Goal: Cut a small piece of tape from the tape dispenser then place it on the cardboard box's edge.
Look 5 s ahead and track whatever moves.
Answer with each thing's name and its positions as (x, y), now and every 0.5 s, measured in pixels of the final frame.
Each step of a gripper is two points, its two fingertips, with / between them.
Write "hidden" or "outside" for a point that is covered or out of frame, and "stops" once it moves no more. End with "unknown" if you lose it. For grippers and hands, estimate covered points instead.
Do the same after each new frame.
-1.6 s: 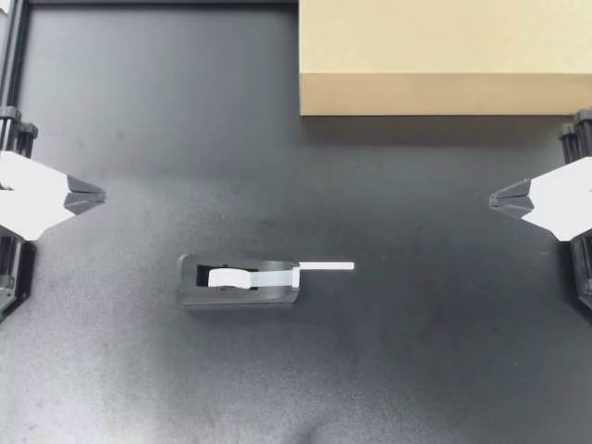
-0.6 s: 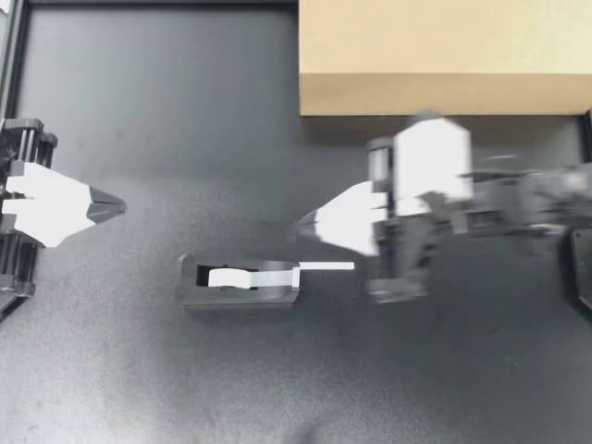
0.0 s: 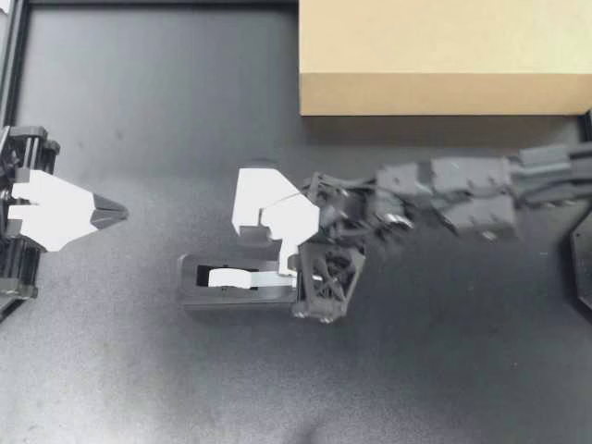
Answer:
small piece of white tape: (276, 278) (276, 278) (276, 278) (276, 278) (276, 278) (277, 278) (303, 279) (320, 278) (321, 279) (317, 249) (293, 219)
robot's left gripper: (110, 216)/(110, 216) (111, 218)/(111, 218) (111, 220)/(111, 220) (112, 220)/(112, 220) (112, 221)/(112, 221) (112, 220)/(112, 220) (112, 220)/(112, 220) (112, 220)/(112, 220) (112, 221)/(112, 221) (133, 227)/(133, 227) (177, 214)/(177, 217)
robot's right gripper: (281, 266)/(281, 266) (276, 250)/(277, 247) (268, 271)/(274, 247) (271, 285)/(277, 262) (275, 281)/(276, 276) (272, 276)/(272, 275) (300, 280)/(300, 278) (315, 276)/(315, 274) (316, 277)/(317, 275) (323, 265)/(324, 263) (300, 216)/(300, 214)

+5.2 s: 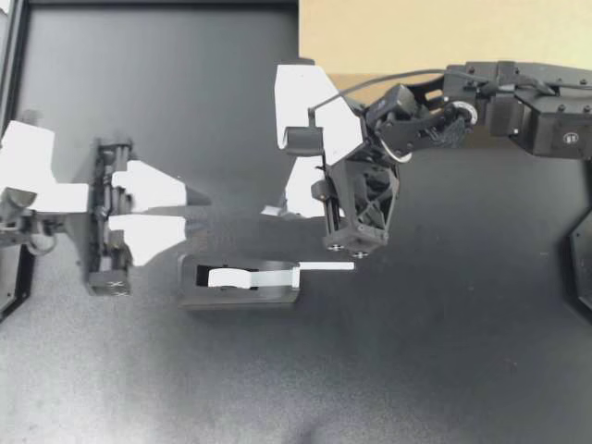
small piece of white tape: (280, 214) (267, 215) (258, 216) (261, 197) (269, 152) (278, 107) (300, 66) (298, 59) (300, 63) stops
robot's left gripper: (195, 202)/(194, 229) (223, 193)/(224, 236) (238, 196)/(239, 238) (238, 217)/(238, 218) (238, 218)/(238, 218) (247, 155)/(248, 156) (283, 73)/(283, 73) (283, 64)/(284, 64) (285, 69)/(285, 69) stops
robot's right gripper: (288, 212)/(288, 210) (271, 215)/(271, 212) (262, 213)/(262, 211) (263, 214)/(263, 211) (267, 231)/(265, 200) (313, 151)/(317, 117) (344, 60)/(353, 42) (327, 56)/(329, 52) (318, 60)/(320, 57) (308, 56)/(309, 53) (305, 52)/(307, 49)

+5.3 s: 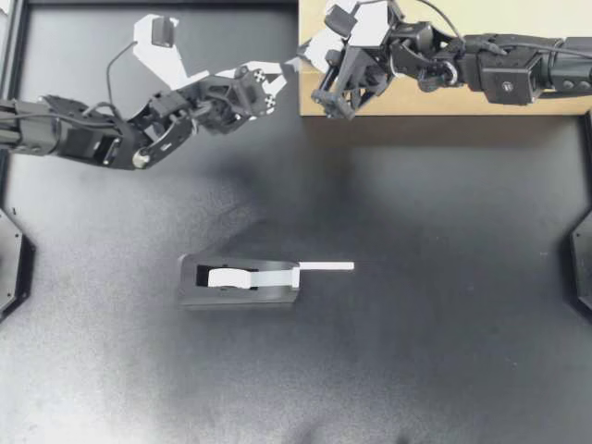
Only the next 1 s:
robot's left gripper: (275, 75)/(291, 71) (274, 125)/(287, 145) (256, 183)/(259, 203)
robot's right gripper: (305, 51)/(307, 49) (306, 70)/(307, 67) (353, 175)/(354, 171)

